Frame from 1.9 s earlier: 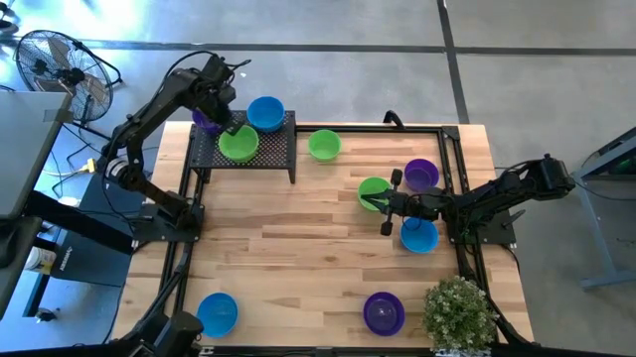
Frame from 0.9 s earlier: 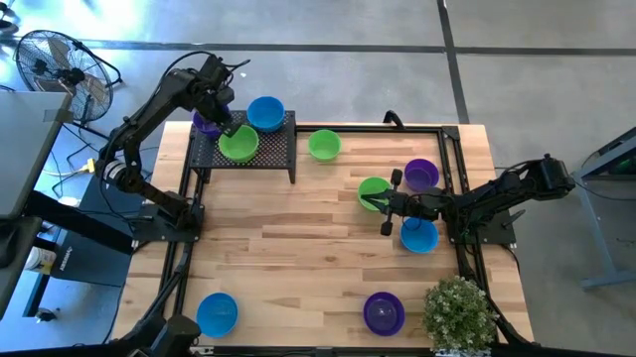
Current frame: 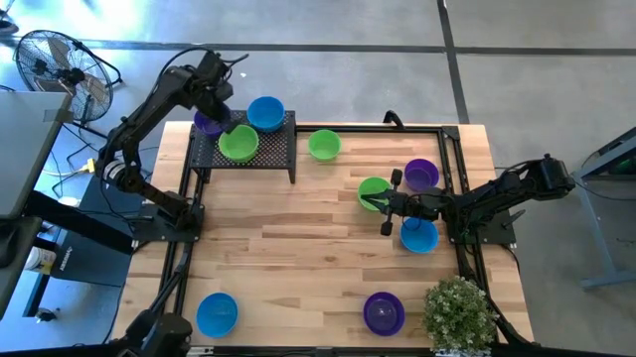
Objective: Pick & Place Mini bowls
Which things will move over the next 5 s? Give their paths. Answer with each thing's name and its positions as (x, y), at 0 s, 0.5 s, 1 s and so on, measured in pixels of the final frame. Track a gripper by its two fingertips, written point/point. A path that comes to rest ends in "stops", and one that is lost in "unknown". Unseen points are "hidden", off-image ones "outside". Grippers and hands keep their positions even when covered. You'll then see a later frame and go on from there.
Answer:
robot's left gripper: (221, 116)/(221, 117) (225, 116)/(225, 116) (222, 109)/(222, 109) (222, 104)/(222, 104) (221, 99)/(221, 99) (230, 107)/(230, 107) (266, 148)/(266, 148) (275, 181)/(275, 181) (277, 192)/(277, 192) stops
robot's right gripper: (361, 197)/(361, 197) (361, 197)/(361, 197) (361, 197)/(361, 197) (361, 197)/(361, 197) (361, 197)/(361, 197) (361, 197)/(361, 197) (362, 192)/(362, 192) (367, 185)/(368, 184) (399, 191)/(406, 188) (403, 182)/(410, 177) (402, 181)/(409, 176)

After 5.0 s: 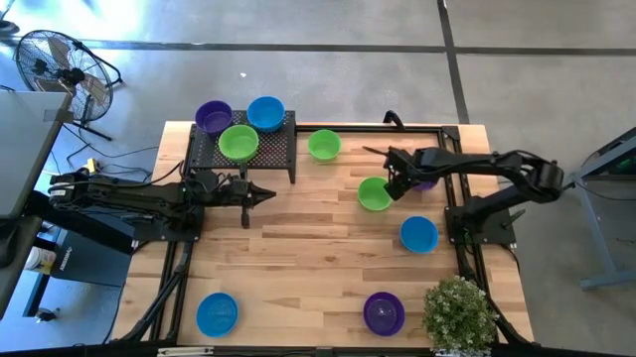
purple mini bowl: (421, 176) (420, 174) (403, 168) (375, 173) (315, 212) (312, 217) (309, 221) stops
robot's left gripper: (276, 195)/(276, 195) (276, 195)/(276, 195) (276, 195)/(276, 195) (276, 193)/(276, 193) (276, 193)/(276, 193) (276, 194)/(276, 194) (275, 196)/(275, 196) (278, 196)/(278, 197) (286, 201)/(286, 201) (293, 214)/(293, 214) (297, 232)/(296, 242)
robot's right gripper: (402, 181)/(409, 176) (405, 185)/(406, 184) (403, 184)/(403, 184) (361, 185)/(361, 185) (314, 239)/(314, 239) (312, 242)/(312, 242) (319, 236)/(317, 230) (339, 210)/(339, 209) (365, 192)/(365, 192) stops

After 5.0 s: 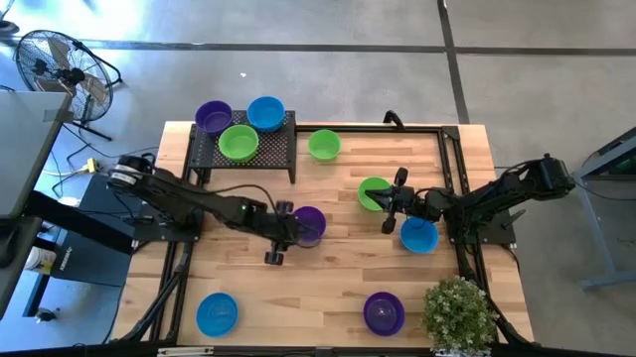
purple mini bowl: (307, 224) (308, 224) (308, 222) (301, 211) (291, 182) (257, 127) (222, 106) (209, 103) (210, 110) (211, 115) (212, 116)
robot's left gripper: (297, 233)/(296, 243) (301, 233)/(298, 246) (301, 229)/(298, 241) (300, 234)/(300, 234) (294, 205)/(294, 205) (268, 141)/(268, 141) (233, 109)/(233, 109) (224, 105)/(224, 105) (226, 119)/(226, 119) (225, 120)/(228, 122) (221, 112)/(229, 118)

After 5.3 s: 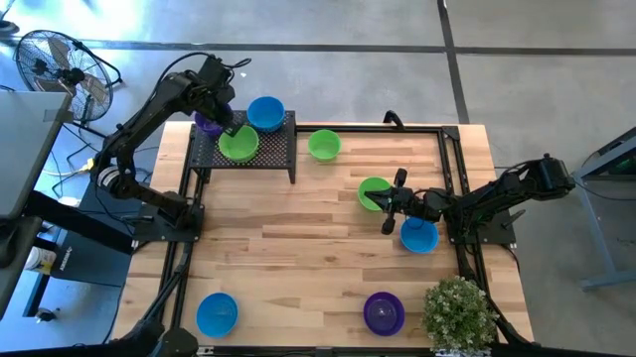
green mini bowl: (375, 193) (375, 193) (375, 193) (375, 193) (375, 193) (375, 193) (375, 193) (372, 195) (365, 197) (353, 199) (309, 222)
robot's left gripper: (221, 116)/(227, 120) (225, 121)/(226, 121) (215, 112)/(221, 117) (248, 132)/(248, 132) (280, 181)/(281, 182) (289, 201)/(289, 201) (287, 206)/(287, 206) (287, 207)/(287, 207) (286, 203)/(286, 203) (264, 191)/(264, 191) (261, 189)/(261, 189)
robot's right gripper: (365, 194)/(365, 194) (365, 194)/(365, 194) (365, 194)/(365, 194) (365, 194)/(365, 194) (365, 193)/(365, 193) (368, 196)/(370, 193) (383, 188)/(391, 185) (382, 194)/(385, 193) (380, 193)/(381, 193) (367, 188)/(367, 187) (316, 207)/(316, 207)

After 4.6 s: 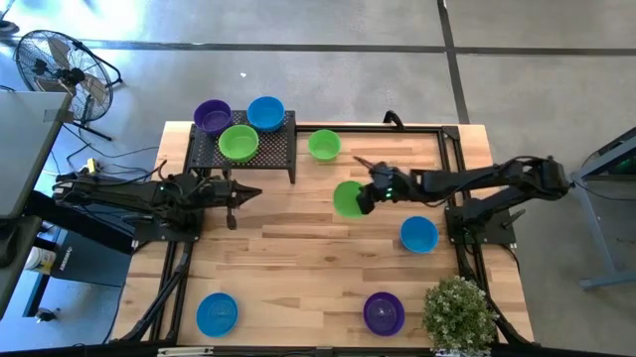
green mini bowl: (351, 199) (306, 223) (295, 225) (296, 224) (296, 224) (296, 224) (296, 224) (296, 224) (296, 223) hidden hidden
robot's left gripper: (262, 191)/(262, 191) (261, 190)/(261, 190) (263, 199)/(263, 199) (274, 202)/(274, 203) (277, 201)/(277, 201) (294, 205)/(294, 205) (283, 213)/(283, 219) (292, 232)/(290, 243) (294, 238)/(294, 242) (291, 228)/(291, 228) (265, 165)/(265, 165)
robot's right gripper: (359, 189)/(359, 189) (309, 208)/(309, 208) (300, 208)/(301, 206) (304, 207)/(304, 206) (342, 191)/(342, 191) (362, 188)/(362, 188) stops

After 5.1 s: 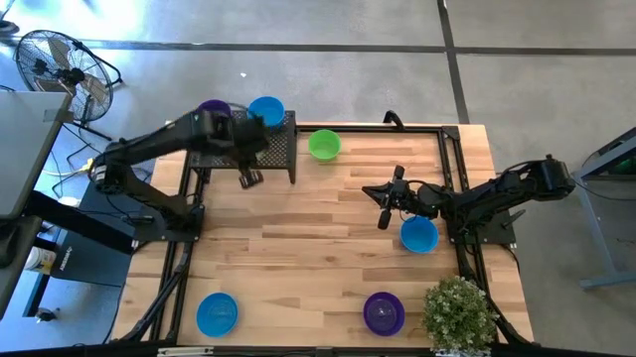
robot's left gripper: (255, 158)/(255, 158) (243, 145)/(243, 145) (244, 151)/(245, 152) (241, 145)/(245, 153) (261, 147)/(262, 149) (284, 194)/(284, 194) (273, 243)/(273, 244) (251, 260)/(251, 260) (229, 282)/(228, 293) (226, 285)/(225, 297) (227, 291)/(227, 297)

